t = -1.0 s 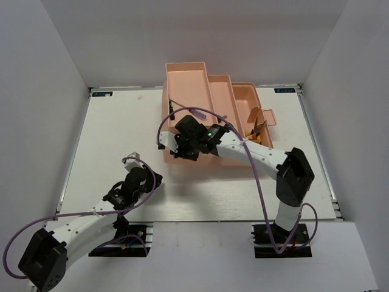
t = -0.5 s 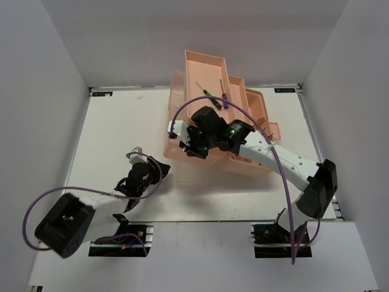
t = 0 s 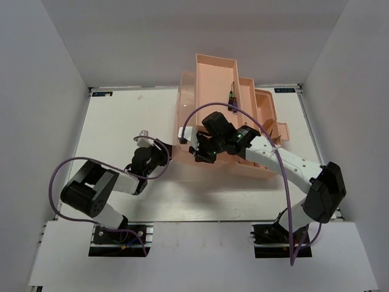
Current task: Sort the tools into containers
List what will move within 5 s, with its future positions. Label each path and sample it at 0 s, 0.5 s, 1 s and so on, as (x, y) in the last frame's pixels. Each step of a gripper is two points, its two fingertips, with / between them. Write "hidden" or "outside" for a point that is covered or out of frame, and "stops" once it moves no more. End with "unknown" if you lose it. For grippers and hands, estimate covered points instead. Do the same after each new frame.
pink plastic toolbox: (226, 120) (229, 120) (232, 121) (232, 120) (233, 119) (235, 118) (235, 117) (234, 117) (235, 117) (238, 116) (243, 113)
green and black screwdriver: (231, 98) (237, 98) (242, 100) (241, 99) (242, 99) (244, 98) (245, 98) (247, 99) (250, 99) (255, 98) (260, 100)
purple-handled screwdriver: (234, 100) (241, 100) (246, 101) (245, 100) (246, 100) (248, 100) (249, 99) (251, 100) (253, 100) (258, 100) (264, 102)
robot's left gripper: (175, 150)/(180, 147) (187, 150)/(190, 147) (188, 147)/(191, 144) (188, 148)/(191, 145) (188, 147)/(191, 144) (189, 147)/(192, 143) (190, 144)/(193, 141) (191, 142)/(194, 139) (193, 138)/(196, 135) (196, 134)/(199, 131) (202, 123)/(205, 122)
robot's right gripper: (196, 160)/(196, 159) (193, 165)/(195, 155) (195, 166)/(196, 157) (186, 167)/(187, 152) (185, 157)/(192, 146) (179, 159)/(192, 146) (179, 151)/(193, 136) (188, 120)/(192, 116) (282, 89)/(282, 89) (302, 118)/(302, 118) (289, 117)/(289, 117)

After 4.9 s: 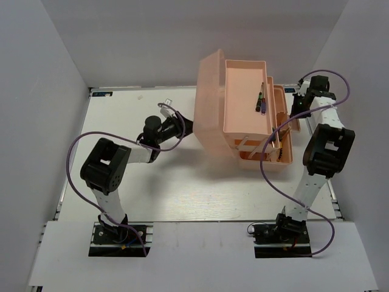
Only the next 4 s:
pink plastic toolbox: (241, 114) (246, 111) (246, 121) (245, 124) (237, 127) (235, 127) stops
robot's left gripper: (199, 127)/(202, 126) (218, 115)/(219, 115) (220, 118)/(221, 118) (193, 118)/(197, 121) (185, 137)/(190, 139) (178, 143)/(184, 145) (175, 149)/(180, 151) (174, 152)/(180, 154) (163, 142)/(180, 144)
robot's right gripper: (290, 117)/(290, 117) (280, 114)/(280, 114) (267, 119)/(267, 119) (269, 127)/(269, 127) (262, 134)/(262, 134) (267, 135)/(267, 135) (259, 123)/(259, 123) (261, 125)/(261, 125) (263, 128)/(281, 125)

